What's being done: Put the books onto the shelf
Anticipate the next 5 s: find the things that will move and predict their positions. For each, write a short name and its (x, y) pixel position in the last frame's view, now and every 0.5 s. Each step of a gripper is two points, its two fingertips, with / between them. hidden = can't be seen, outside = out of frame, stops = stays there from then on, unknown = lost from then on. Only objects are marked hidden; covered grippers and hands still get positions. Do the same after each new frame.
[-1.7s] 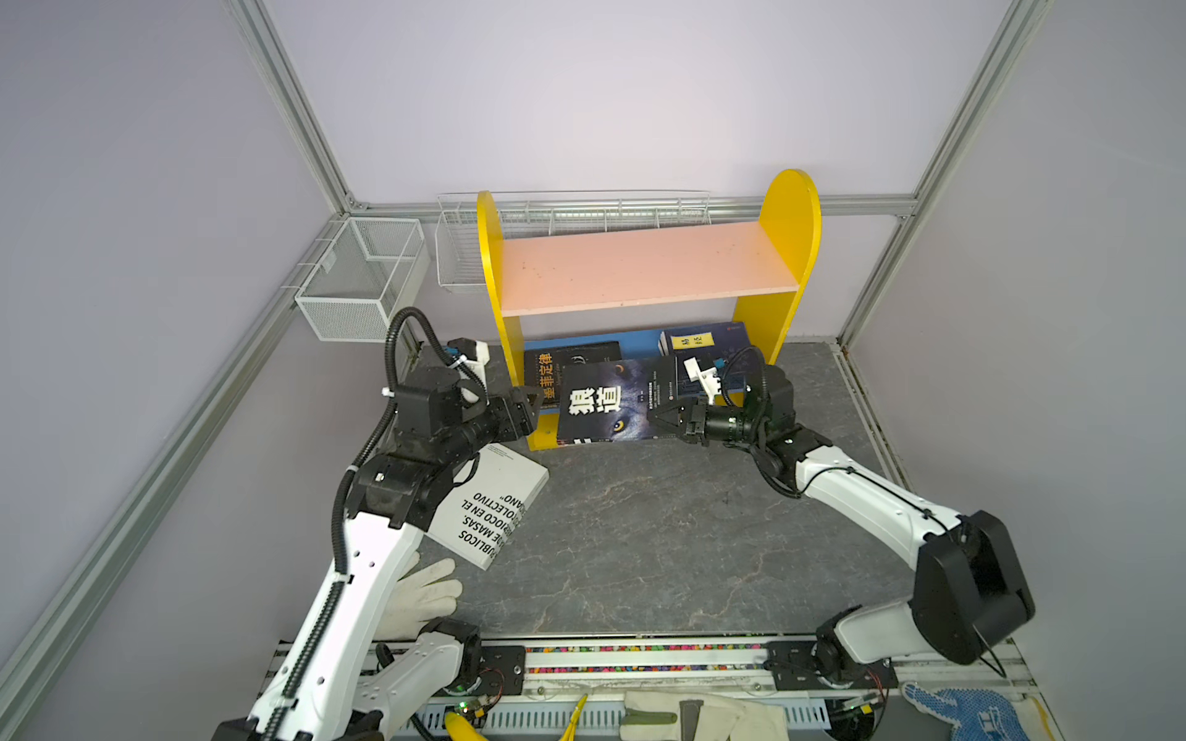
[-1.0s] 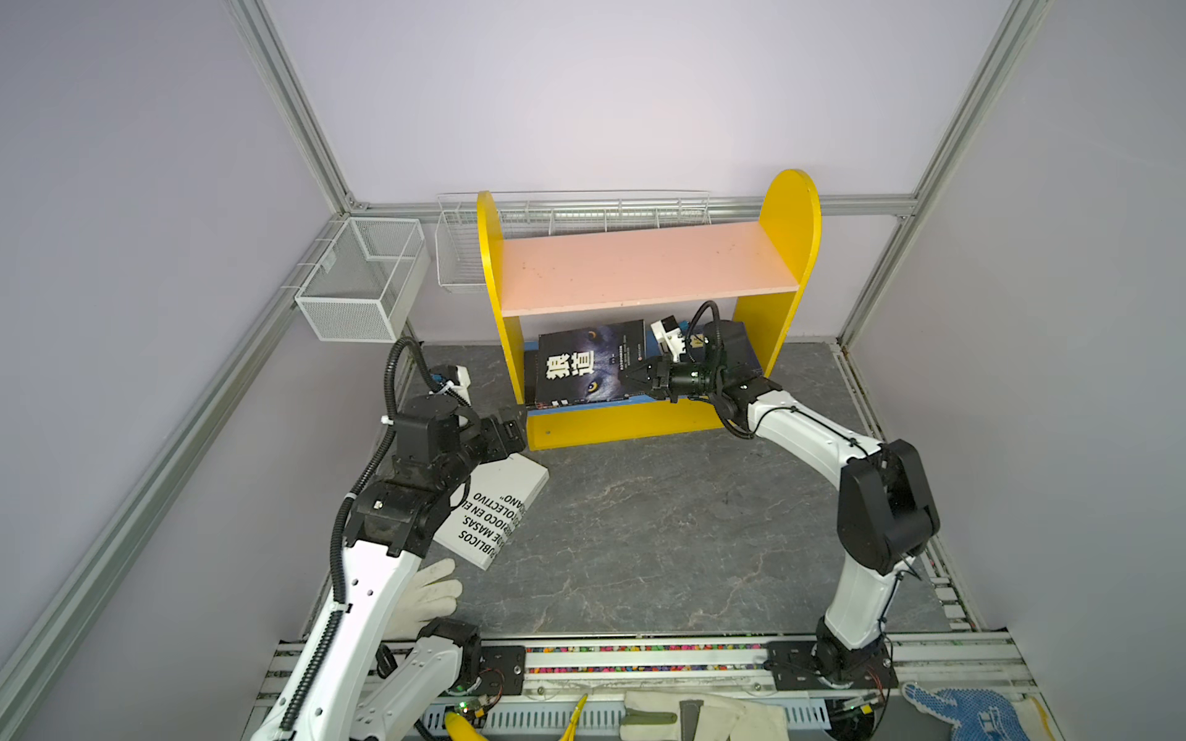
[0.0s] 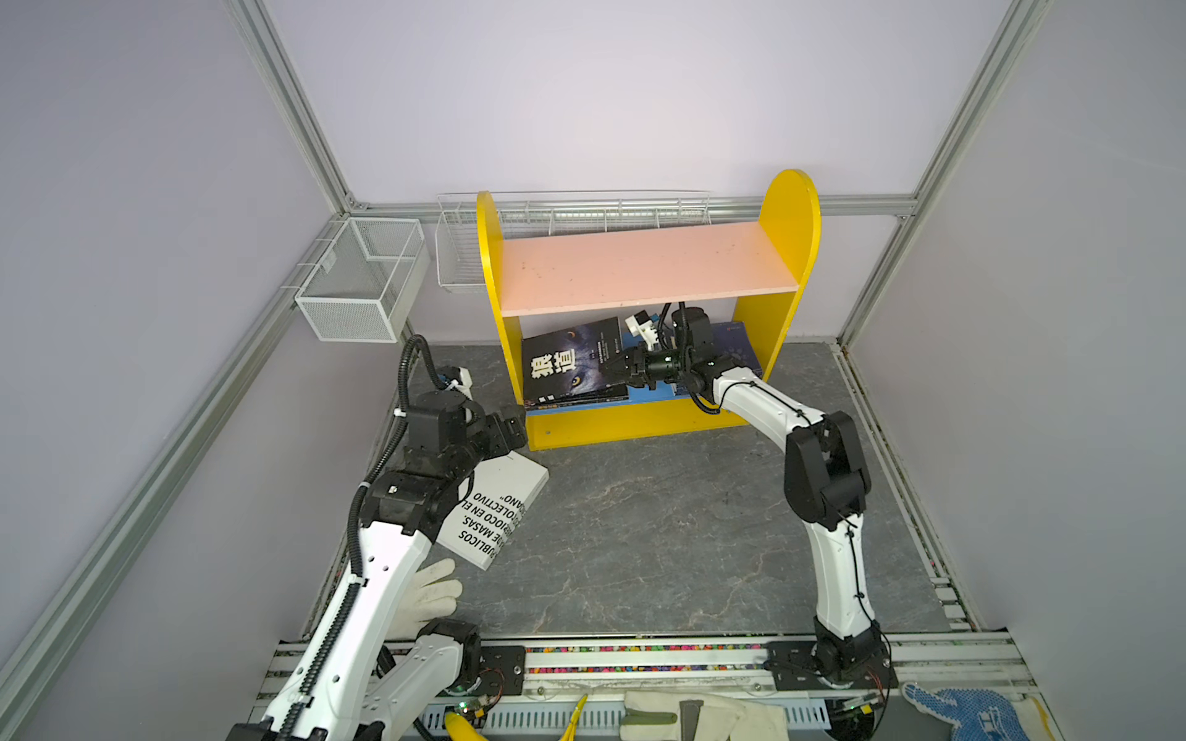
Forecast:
robot's left gripper: (473, 424)/(521, 410) (481, 424)/(527, 408) (487, 412)/(531, 393) (489, 419)/(531, 398) (485, 422)/(527, 400) (487, 421)/(528, 399) (491, 420)/(531, 399) (491, 421)/(532, 400) (455, 457)/(496, 427) (439, 476)/(475, 443) (470, 479)/(499, 449)
robot's right gripper: (599, 368)/(601, 371) (598, 371)/(603, 376) (595, 377)/(607, 383) (594, 376)/(608, 382) (598, 376)/(619, 380) (614, 379)/(628, 381) (613, 378)/(626, 380) (606, 378)/(626, 379) (602, 382)/(633, 381) (622, 402)/(659, 390) (620, 434)/(657, 424)

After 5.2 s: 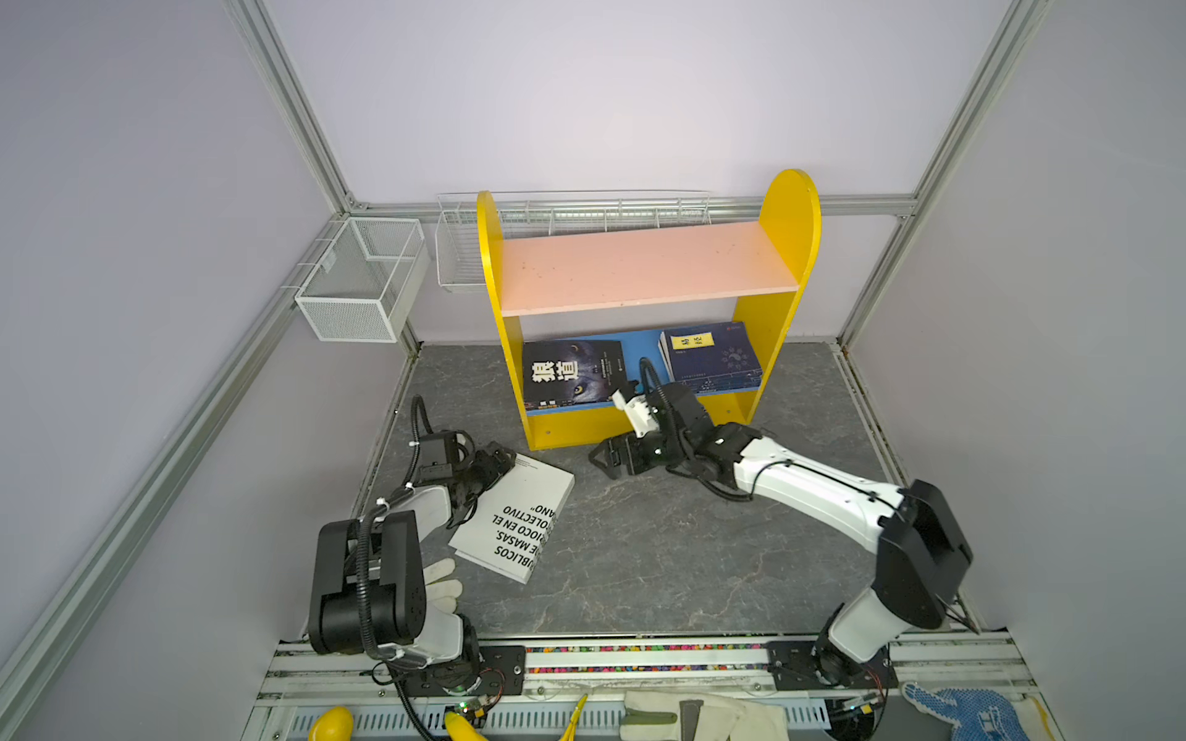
thick white book: (513, 517) (547, 522) (584, 524) (584, 524) (584, 526) (584, 522) (586, 511) (590, 495) (604, 477) (615, 462) (633, 411)
robot's left gripper: (486, 484)/(514, 456) (535, 479)/(561, 459) (581, 461)/(609, 448) (525, 483)/(557, 466) (524, 548)/(548, 525) (537, 546)/(556, 528) (541, 532)/(547, 525) (548, 501)/(550, 499) (564, 477)/(564, 476) (568, 467)/(569, 465) (573, 424)/(574, 422)
robot's right gripper: (591, 457)/(626, 444) (571, 483)/(605, 465) (600, 502)/(635, 485) (611, 510)/(645, 497) (606, 520)/(637, 508) (608, 520)/(639, 509) (606, 512)/(638, 504) (605, 490)/(635, 489) (630, 467)/(655, 475) (676, 461)/(701, 475) (706, 448)/(721, 459)

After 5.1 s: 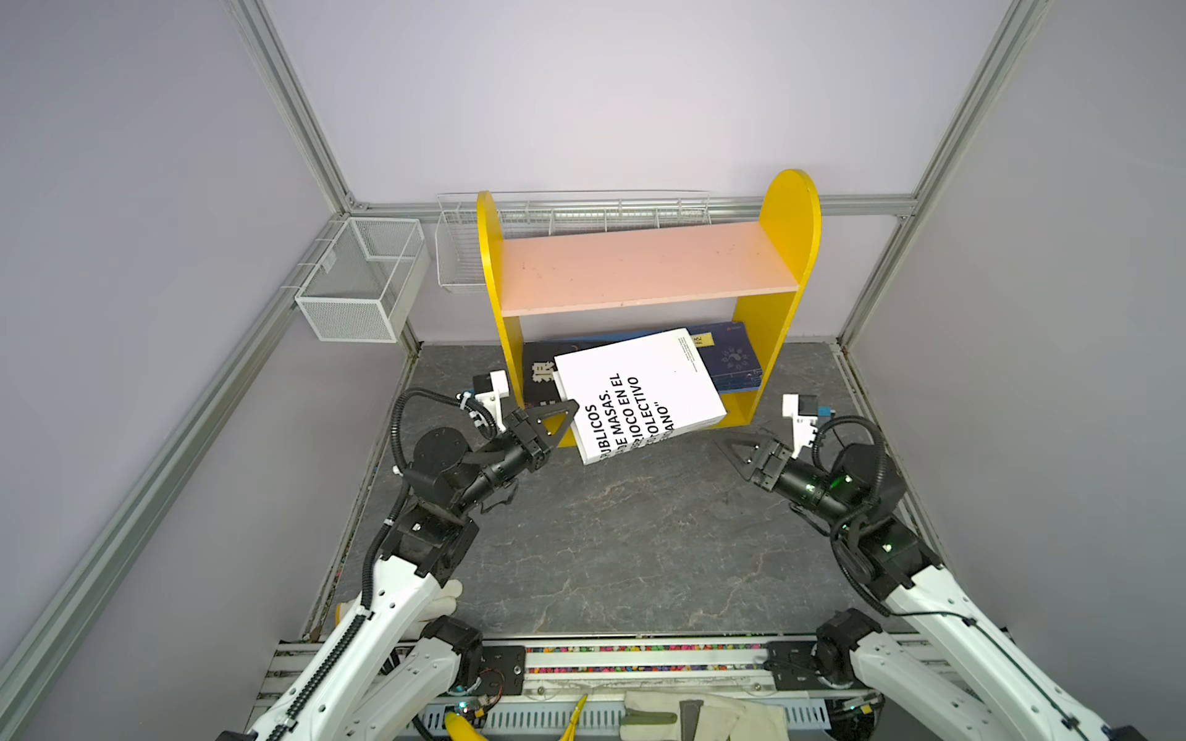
thick white book: (639, 395) (658, 386) (671, 378) (666, 371) (650, 336) (619, 266) (592, 257) (574, 264) (578, 270) (573, 273) (566, 269)
robot's left gripper: (574, 406)/(575, 405) (591, 385)/(591, 384) (597, 379)/(597, 378) (571, 368)/(573, 366) (527, 362)/(536, 357) (487, 362)/(501, 355) (478, 352)/(494, 344) (471, 352)/(488, 343) (498, 343)/(532, 336) (492, 323)/(530, 317) (484, 316)/(514, 311)
robot's right gripper: (713, 434)/(723, 441) (708, 408)/(711, 407) (709, 399)/(710, 398) (711, 391)/(711, 394) (702, 341)/(702, 350) (686, 260)/(685, 272) (623, 248)/(626, 262) (613, 236)/(632, 266) (619, 256)/(653, 275) (603, 269)/(643, 272) (590, 261)/(632, 261)

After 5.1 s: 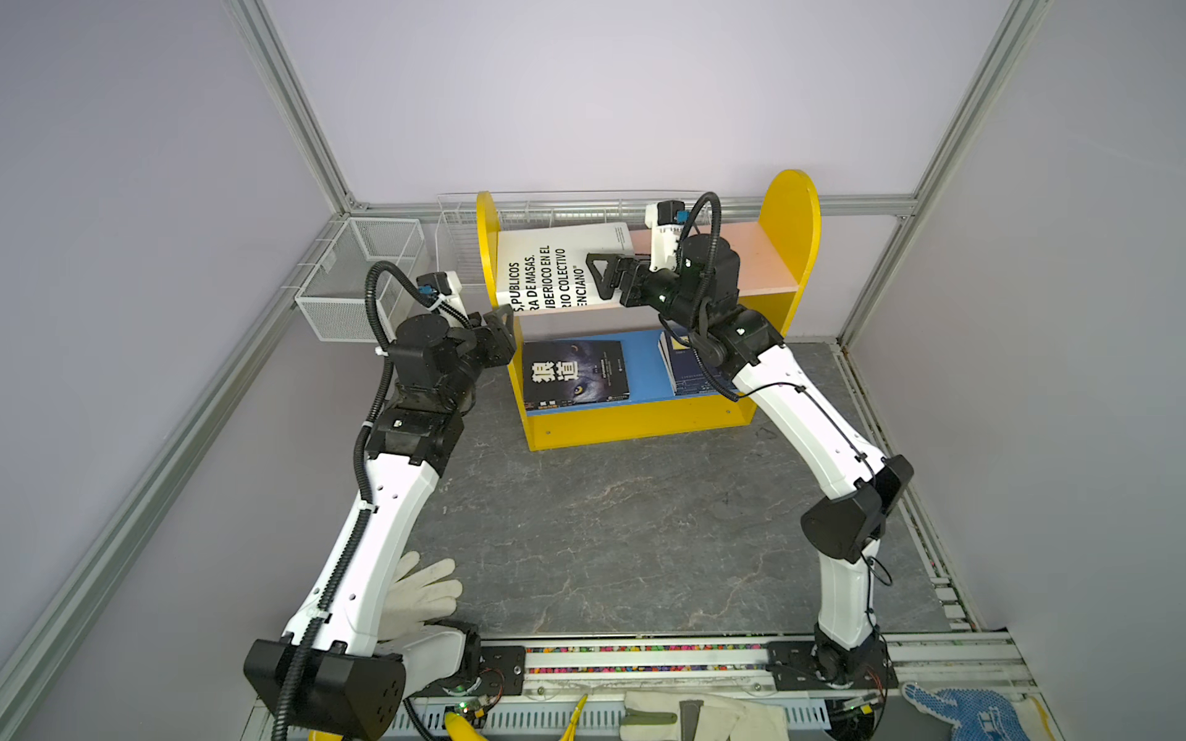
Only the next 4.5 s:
robot's left gripper: (479, 315)/(510, 309) (472, 313)/(501, 306) (466, 318)/(498, 309) (446, 343)/(490, 332) (436, 442)/(486, 420) (435, 464)/(484, 447) (432, 453)/(479, 437) stops
robot's right gripper: (588, 258)/(630, 258) (587, 254)/(629, 254) (598, 253)/(638, 254) (628, 283)/(671, 276) (762, 391)/(815, 388) (795, 459)/(846, 466) (801, 457)/(848, 467) (792, 444)/(835, 452) (782, 439)/(824, 443) (781, 439)/(823, 443)

